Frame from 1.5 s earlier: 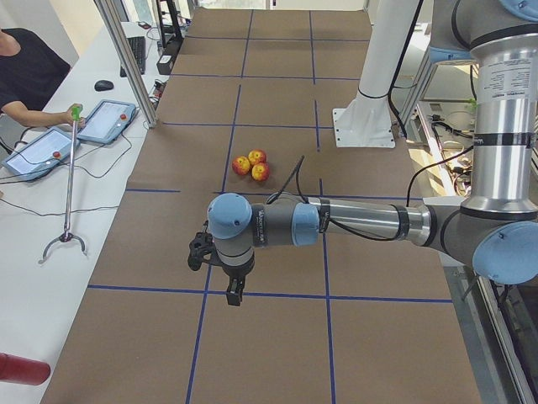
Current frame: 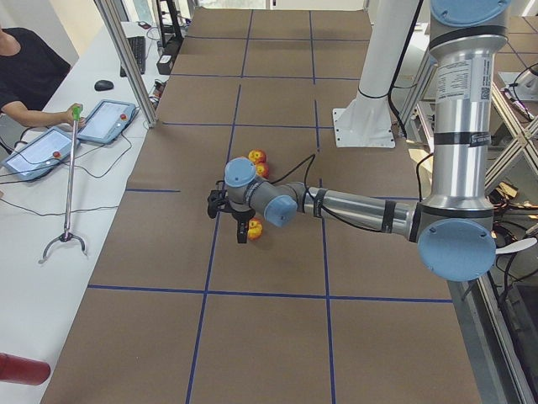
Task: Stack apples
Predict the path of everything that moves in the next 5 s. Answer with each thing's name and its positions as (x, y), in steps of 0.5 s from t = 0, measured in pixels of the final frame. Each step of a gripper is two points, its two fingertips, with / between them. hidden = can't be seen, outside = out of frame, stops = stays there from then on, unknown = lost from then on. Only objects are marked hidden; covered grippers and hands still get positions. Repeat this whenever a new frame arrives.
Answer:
red-yellow apple: (253, 229) (253, 229) (253, 229) (253, 228) (252, 222) (252, 182) (252, 151) (255, 153) stops
black robot gripper: (241, 243)/(243, 231) (252, 231)/(253, 220) (252, 234)/(253, 222) (251, 236)/(252, 225) (251, 231)/(251, 220) (252, 192)/(253, 181) (252, 160)/(252, 150) (255, 162)/(255, 152) (255, 163)/(254, 153) (253, 164)/(252, 154) (249, 163)/(249, 153)

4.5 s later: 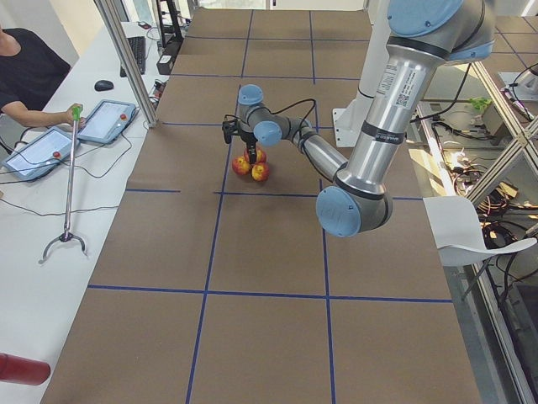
black robot gripper: (253, 164)/(252, 154) (249, 163)/(248, 153) (245, 161)/(245, 151) (228, 179)/(229, 170) (221, 216)/(223, 206) (222, 261)/(226, 250) (224, 305)/(228, 294) (225, 326)/(229, 314) stops

